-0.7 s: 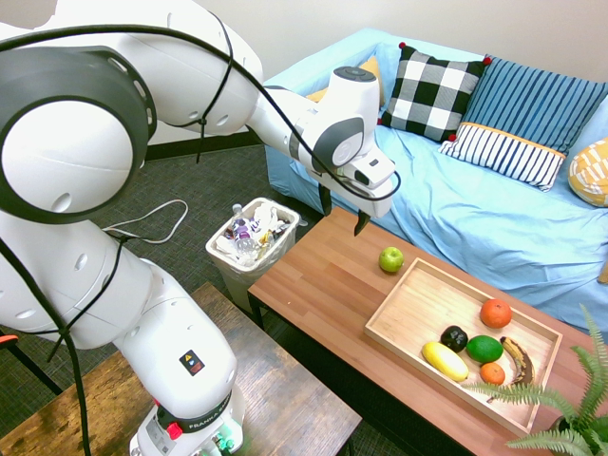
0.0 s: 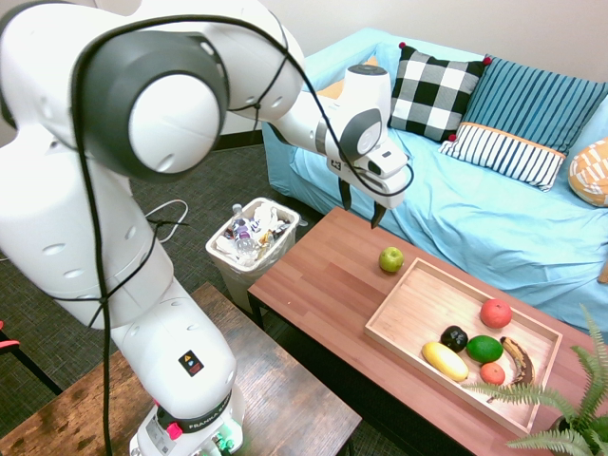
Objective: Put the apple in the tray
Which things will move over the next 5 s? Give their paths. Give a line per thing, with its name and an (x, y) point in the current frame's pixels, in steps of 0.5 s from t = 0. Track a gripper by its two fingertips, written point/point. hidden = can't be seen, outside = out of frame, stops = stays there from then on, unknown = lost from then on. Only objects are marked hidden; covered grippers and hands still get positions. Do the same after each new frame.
green apple: (391, 259) (391, 259) (391, 259) (391, 259) (391, 259) (392, 258) (401, 250) (425, 249) (445, 280) (435, 301) (426, 314)
gripper: (374, 224)/(350, 207) (393, 236)/(373, 219) (398, 251)/(380, 235) (398, 259)/(382, 243) (399, 267)/(383, 252) (399, 267)/(384, 252) (404, 254)/(392, 241) (436, 252)/(423, 236) (450, 289)/(437, 271) (437, 311)/(426, 292) (430, 325)/(419, 306)

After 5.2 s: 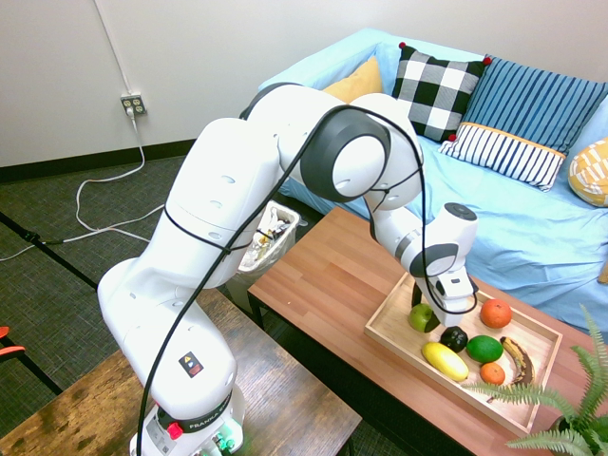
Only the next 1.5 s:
gripper: (428, 326)/(417, 306) (422, 325)/(411, 305) (414, 327)/(401, 303) (419, 324)/(406, 300)

